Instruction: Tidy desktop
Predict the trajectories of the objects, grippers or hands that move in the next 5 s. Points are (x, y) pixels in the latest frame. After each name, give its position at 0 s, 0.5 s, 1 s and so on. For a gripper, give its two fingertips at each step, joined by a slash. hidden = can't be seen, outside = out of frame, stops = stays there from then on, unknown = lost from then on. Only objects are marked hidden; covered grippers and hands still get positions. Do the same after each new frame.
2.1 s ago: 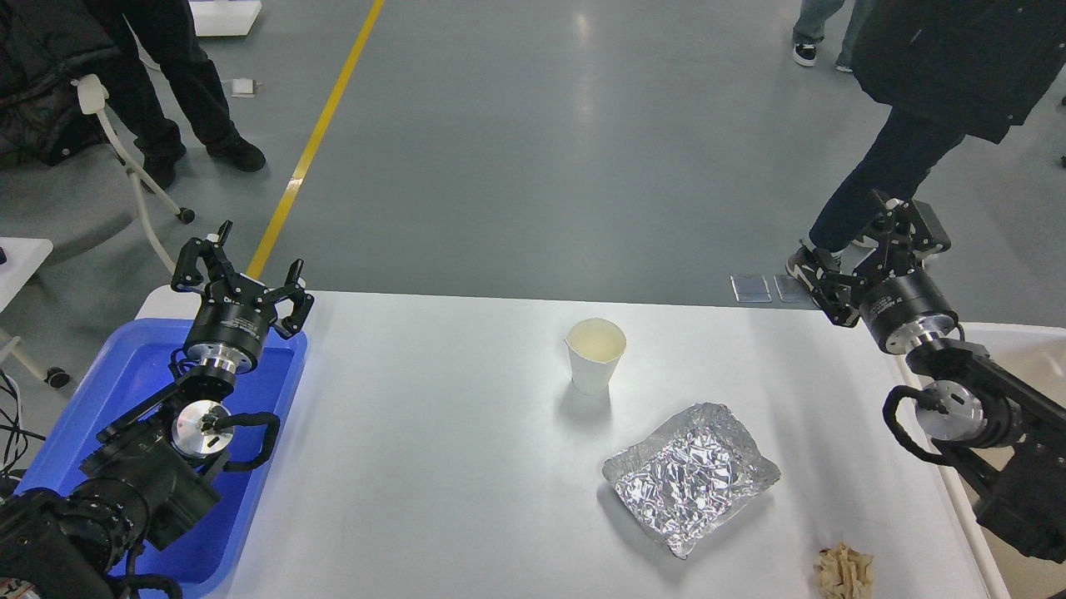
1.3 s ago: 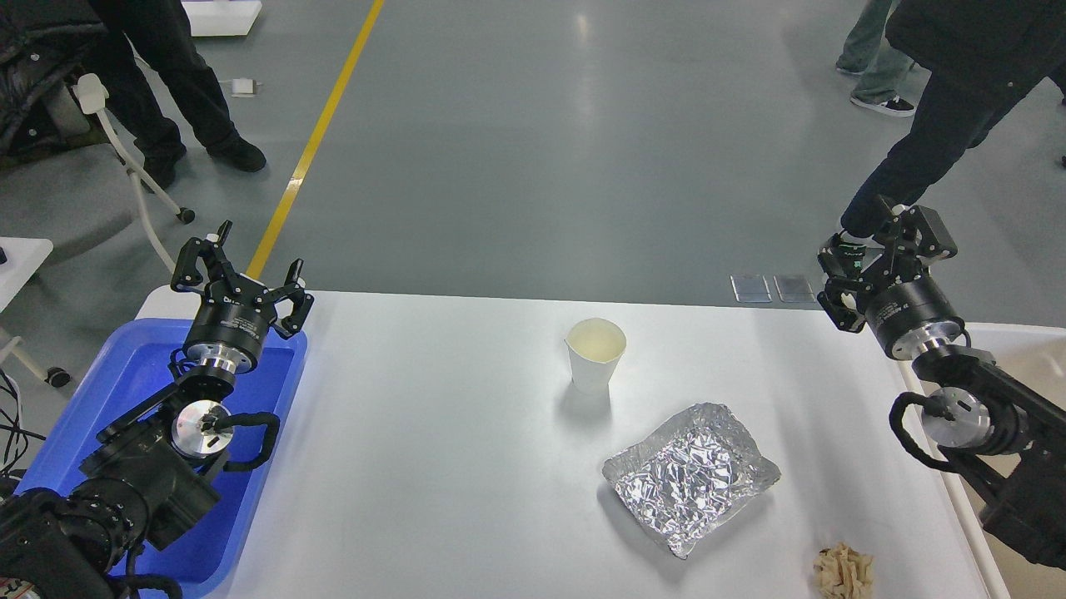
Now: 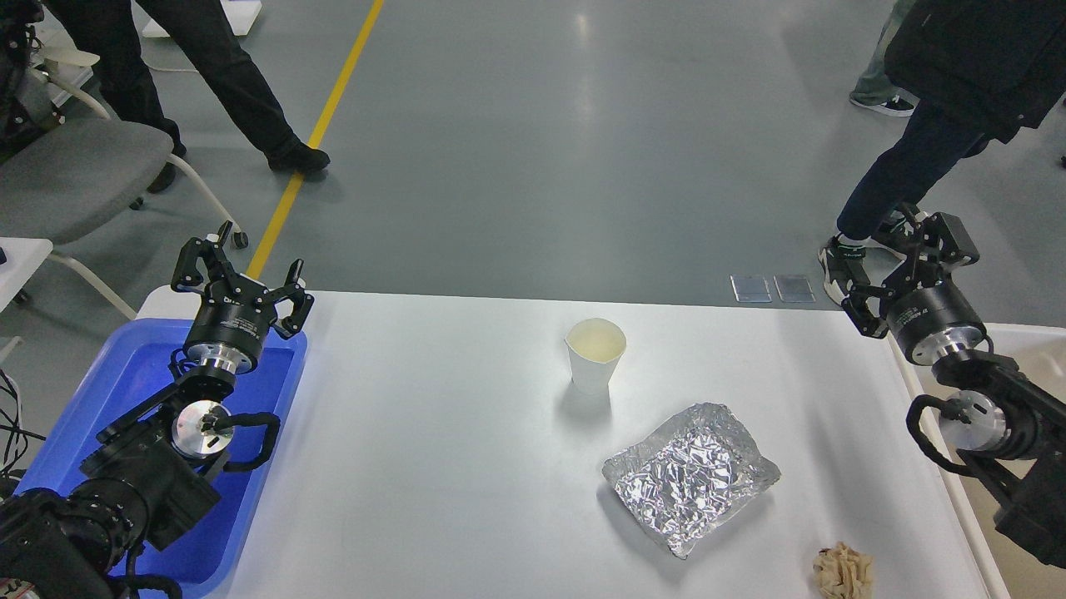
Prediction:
robot's right gripper: (919, 203)/(864, 254) (917, 203)/(869, 257) (817, 183)/(814, 237) (699, 222)/(741, 237) (618, 286)/(665, 272) (576, 306)/(624, 288) (600, 323)/(647, 307) (605, 339)/(652, 323) (607, 343)/(649, 329) (605, 347)/(629, 339) (612, 358)/(612, 358)

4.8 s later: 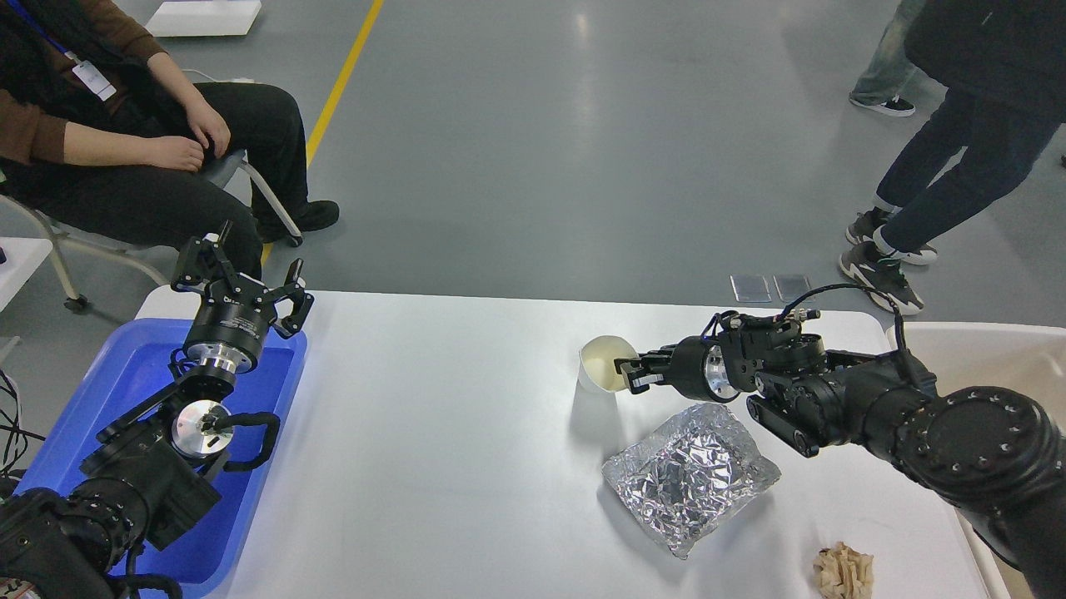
white paper cup: (606, 364) (600, 367) (574, 330) (600, 214) (728, 115) (931, 122) hidden hidden (1053, 431) (1043, 439) hidden
robot's right gripper: (613, 355)/(613, 355) (612, 358)/(612, 358) (581, 333)/(581, 333) (611, 209)/(611, 209) (695, 110)/(695, 110) (938, 93)/(938, 93) outside outside outside (1060, 435)/outside (1056, 410)/outside

